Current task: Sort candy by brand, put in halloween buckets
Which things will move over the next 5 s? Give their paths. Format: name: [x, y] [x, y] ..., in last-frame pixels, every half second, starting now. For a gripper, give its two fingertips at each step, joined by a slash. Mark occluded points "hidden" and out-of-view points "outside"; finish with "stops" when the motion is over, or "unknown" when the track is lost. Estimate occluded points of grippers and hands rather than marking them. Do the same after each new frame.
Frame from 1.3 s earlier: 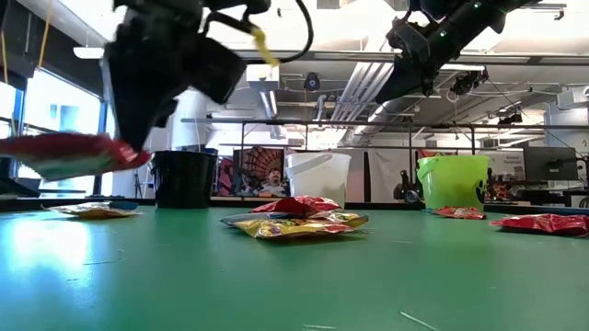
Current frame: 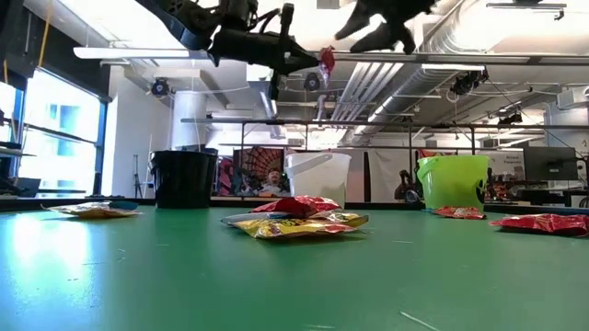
red candy packet: [327, 64] [328, 62] [330, 59] [331, 57] [376, 90] [422, 124] [467, 157] hidden hidden hidden hidden
robot's left gripper: [323, 63]/[323, 63] [324, 54]/[324, 54] [326, 51]/[326, 51] [325, 50]/[325, 44] [321, 53]/[323, 37] [321, 57]/[323, 42] [321, 57]/[323, 42] [320, 62]/[322, 48] [319, 69]/[321, 56] stops
robot's right gripper: [335, 39]/[348, 51] [314, 51]/[332, 59] [318, 50]/[324, 52] [326, 50]/[326, 50] [381, 71]/[381, 71] [445, 128]/[446, 128] [466, 156]/[468, 155] [446, 155]/[464, 151] [407, 142]/[410, 142] [421, 169]/[431, 173] [438, 199]/[455, 200]

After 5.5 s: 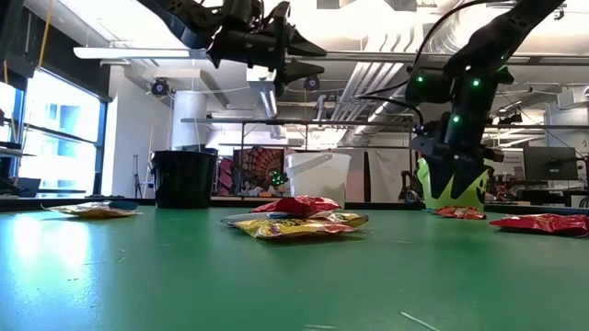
red candy packet: [458, 212] [465, 212] [457, 209] [424, 200] [391, 209] [391, 209] [391, 209] [391, 201] [392, 168] [434, 128] [448, 156]
robot's right gripper: [435, 199]/[452, 199] [437, 215]/[452, 215] [439, 209]/[439, 209] [411, 166]/[411, 166] [396, 131]/[396, 131] [395, 188]/[401, 186] [403, 213]/[406, 210] [403, 210]/[403, 210] [401, 169]/[401, 169] [449, 130]/[449, 130] [460, 163]/[460, 163]

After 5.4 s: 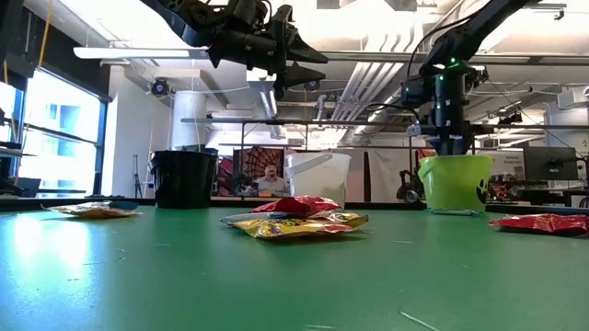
red candy packet: [296, 206] [296, 206] [296, 206] [296, 206] [296, 206] [296, 206] [296, 206] [294, 206] [289, 207] [283, 208] [289, 184]
yellow candy packet: [290, 228] [290, 228] [290, 228] [290, 228] [290, 228] [290, 228] [290, 228] [288, 228] [283, 228] [277, 227] [275, 228]
robot's left gripper: [326, 76]/[328, 62] [325, 76]/[328, 63] [326, 76]/[328, 63] [326, 77]/[328, 63] [325, 80]/[327, 66] [311, 97]/[311, 89] [269, 100]/[266, 91] [281, 171]/[285, 155] [271, 215]/[275, 204] [264, 224]/[265, 215] [254, 189]/[254, 189]
robot's right gripper: [446, 172]/[454, 172] [430, 148]/[441, 148] [447, 177]/[448, 177] [437, 160]/[437, 160] [438, 177]/[438, 177] [427, 123]/[427, 123] [419, 107]/[419, 107] [423, 108]/[423, 108] [422, 103]/[422, 103] stops

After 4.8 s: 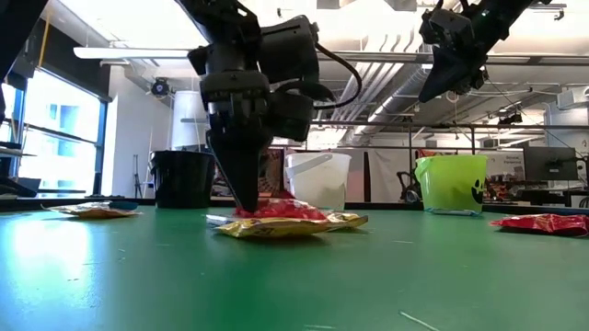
red candy packet: [280, 209] [302, 147] [320, 95] [320, 85] [320, 76] [322, 70] [324, 65] [329, 67] [334, 69] [367, 84] [444, 120]
robot's left gripper: [248, 215]/[248, 212] [271, 139]/[271, 139] [302, 92]/[302, 92] [303, 79]/[303, 78] [303, 77]/[303, 77] [303, 69]/[303, 69] [303, 65]/[303, 65] [303, 68]/[303, 67] [296, 62]/[296, 49] [287, 60]/[289, 46] [286, 63]/[289, 50]
robot's right gripper: [421, 101]/[421, 101] [406, 83]/[406, 84] [348, 51]/[350, 70] [327, 56]/[330, 80] [333, 50]/[334, 72] [322, 64]/[321, 84] [320, 57]/[319, 80] [319, 68]/[319, 69] [314, 52]/[314, 54] [372, 91]/[372, 92] [442, 126]/[443, 125]

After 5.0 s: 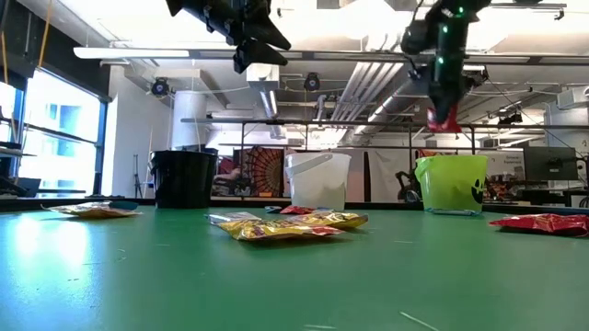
red candy packet: [444, 120] [457, 149] hidden hidden hidden hidden hidden hidden hidden hidden hidden
robot's left gripper: [286, 63]/[289, 50] [285, 66]/[289, 54] [281, 89]/[287, 79] [291, 133]/[295, 127] [289, 182]/[294, 182] [286, 202]/[293, 205] [286, 208]/[290, 211] [286, 203]/[286, 203] [293, 130]/[293, 130] [294, 149]/[296, 148] [278, 181]/[281, 179]
robot's right gripper: [442, 126]/[443, 125] [457, 154]/[459, 153] [440, 156]/[450, 155] [412, 106]/[413, 106] [415, 75]/[415, 75] [413, 72]/[413, 72] [413, 73]/[413, 73] [413, 73]/[413, 73] [390, 44]/[390, 44] [375, 59]/[377, 66] [374, 53]/[377, 62]

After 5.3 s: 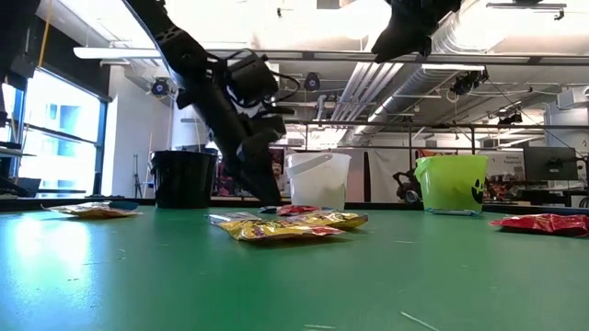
red candy packet: [297, 211] [297, 211] [299, 211] [298, 210] [314, 180] [330, 131] [341, 97] [358, 92] [375, 88] [445, 120] [443, 146]
robot's left gripper: [272, 205]/[279, 203] [276, 205]/[287, 205] [277, 217]/[288, 218] [283, 217]/[283, 217] [294, 180]/[294, 180] [310, 125]/[310, 125] [317, 92]/[317, 92] [321, 89]/[321, 82] [322, 82]/[322, 64] stops
robot's right gripper: [373, 54]/[377, 62] [373, 55]/[377, 63] [371, 53]/[375, 61] [371, 53]/[375, 61] [369, 57]/[372, 63] [350, 101]/[348, 104] [334, 95]/[330, 101] [330, 95]/[329, 96] [369, 93]/[369, 94] [442, 123]/[443, 122] [441, 148]/[442, 148]

